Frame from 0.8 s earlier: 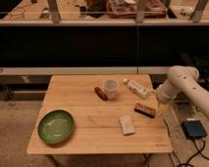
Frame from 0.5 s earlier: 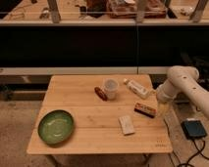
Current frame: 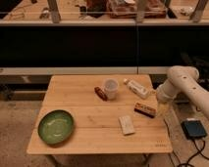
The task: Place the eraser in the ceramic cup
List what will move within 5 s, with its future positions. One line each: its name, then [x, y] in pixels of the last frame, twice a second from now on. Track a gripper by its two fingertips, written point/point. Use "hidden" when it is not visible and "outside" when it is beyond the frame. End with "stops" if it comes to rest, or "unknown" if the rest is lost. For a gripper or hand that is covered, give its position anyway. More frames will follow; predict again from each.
black eraser with printed label: [145, 110] [145, 110] [145, 110] [145, 110] [145, 110] [145, 110] [145, 110] [145, 110] [145, 110] [143, 107] [141, 102]
robot's right gripper: [156, 114]/[148, 95] [156, 114]/[148, 95] [154, 115]/[146, 97] [151, 117]/[144, 98] [149, 118]/[141, 100] [146, 118]/[140, 102] [145, 118]/[138, 101] [151, 119]/[145, 101] [149, 120]/[144, 103] [145, 114]/[143, 106] [144, 111]/[143, 108]

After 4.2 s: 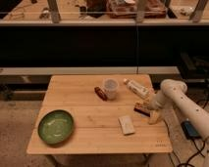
black eraser with printed label: [145, 110] [142, 105] [140, 100] [137, 94] [134, 89] [132, 84] [129, 78] [127, 73] [126, 71] [120, 73] [116, 76]
robot's right gripper: [148, 118]/[143, 104] [145, 113]/[143, 107] [144, 111]/[143, 108] [144, 104]/[142, 100] [142, 96]/[141, 92] [136, 85]/[135, 81] [125, 75]/[124, 72] [124, 74]/[122, 71] [126, 72]/[125, 69] [120, 74]/[118, 71] [116, 77]/[114, 74]

